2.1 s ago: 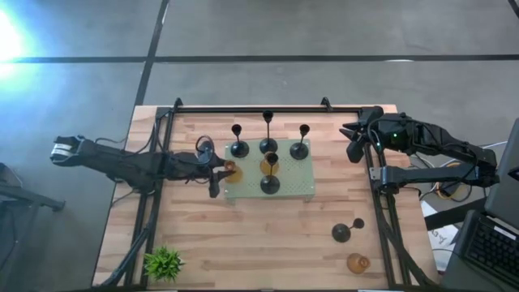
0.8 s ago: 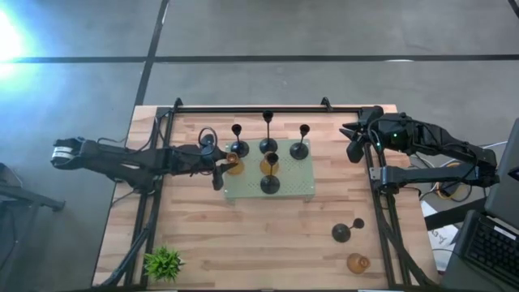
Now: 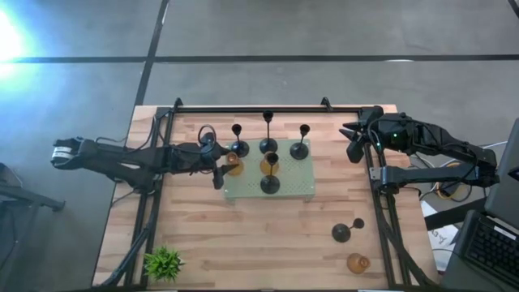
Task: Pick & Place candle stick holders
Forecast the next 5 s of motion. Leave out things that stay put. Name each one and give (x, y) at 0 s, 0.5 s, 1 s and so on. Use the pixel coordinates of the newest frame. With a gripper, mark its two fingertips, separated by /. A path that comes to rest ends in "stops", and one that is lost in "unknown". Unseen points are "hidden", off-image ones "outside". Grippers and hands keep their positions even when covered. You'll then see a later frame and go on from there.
robot's left gripper: (235, 151)/(238, 162) (221, 148)/(226, 164) (202, 150)/(206, 163) stops
robot's right gripper: (339, 130)/(342, 126) (340, 132)/(342, 128) (349, 156)/(350, 154) (329, 179)/(329, 177) (355, 189)/(355, 187) (364, 208)/(364, 207) (361, 211)/(362, 208) (361, 219)/(365, 213) (359, 223)/(364, 215) (357, 226)/(361, 220) (358, 225)/(358, 225)

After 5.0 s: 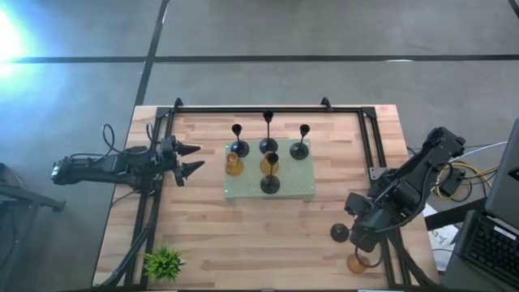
short black candlestick holder: (346, 230) (324, 220) (308, 225) (304, 223) (302, 224) (299, 224) stops
robot's right gripper: (358, 225)/(358, 225) (335, 221)/(335, 221) (314, 222)/(314, 222) (310, 220)/(310, 220) (307, 218)/(306, 217) (306, 218)/(305, 211) (321, 211)/(322, 203) (355, 226)/(359, 220) (364, 252)/(368, 248) (369, 258)/(373, 255) (363, 262)/(367, 259)

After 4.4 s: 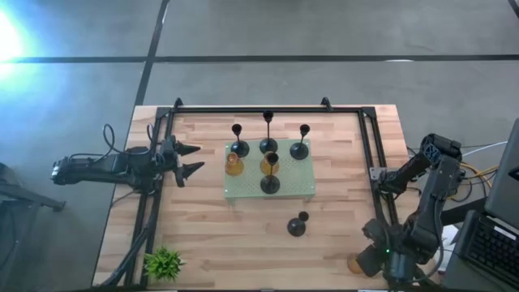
amber glass candlestick holder: (358, 263) hidden hidden hidden hidden (319, 166) (313, 166) (308, 169) (305, 170) stops
robot's right gripper: (369, 255)/(373, 252) (364, 262)/(368, 259) (365, 261)/(365, 261) (367, 221)/(367, 220) (348, 179)/(348, 179) (326, 163)/(327, 163) (318, 162)/(319, 162) (313, 163)/(313, 163) (311, 165)/(311, 164) (309, 166)/(309, 166) (306, 164)/(306, 163)

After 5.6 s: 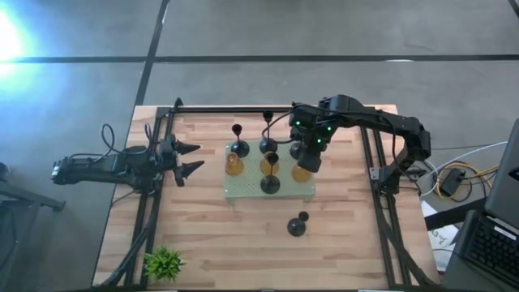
robot's right gripper: (305, 161)/(306, 159) (310, 164)/(311, 162) (295, 194)/(295, 194) (298, 180)/(298, 180) (297, 178)/(297, 178) (295, 173)/(295, 173) (296, 169)/(296, 169) (297, 167)/(297, 167) (295, 181)/(295, 181) (328, 195)/(328, 195) (323, 187)/(323, 187)

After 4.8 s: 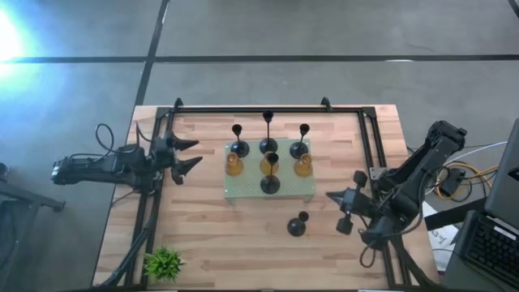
tall black candlestick holder: (271, 175) (271, 175) (271, 175) (271, 175) (271, 175) (271, 175) (271, 175) (271, 175) (269, 174) (262, 173) (256, 172)
robot's left gripper: (201, 144)/(205, 158) (201, 144)/(204, 158) (203, 148)/(203, 161) (229, 158)/(227, 176) (257, 171)/(254, 189) (265, 162)/(265, 180) (268, 158)/(269, 176) (274, 161)/(275, 175) (273, 166)/(273, 166) (264, 163)/(264, 163) (260, 162)/(260, 162)
robot's right gripper: (327, 194)/(327, 194) (324, 177)/(324, 177) (332, 167)/(332, 167) stops

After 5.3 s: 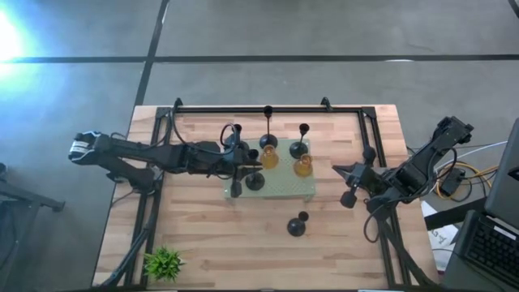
short black candlestick holder: (298, 225) (298, 225) (298, 225) (298, 225) (298, 225) (298, 225) (298, 225) (298, 225) (296, 221) (294, 217) (293, 215)
robot's left gripper: (259, 162)/(259, 165) (259, 160)/(259, 166) (251, 156)/(252, 169) (226, 152)/(227, 165) (210, 144)/(211, 157) (205, 144)/(207, 156) (203, 142)/(205, 155) stops
robot's right gripper: (333, 167)/(333, 167) (333, 167)/(333, 167) (333, 168)/(333, 167) (331, 183)/(331, 183) (321, 210)/(321, 210) (314, 217)/(316, 210) (308, 223)/(309, 214) (304, 222)/(304, 216) (299, 224)/(299, 218) (294, 220)/(294, 220) (288, 199)/(288, 199)

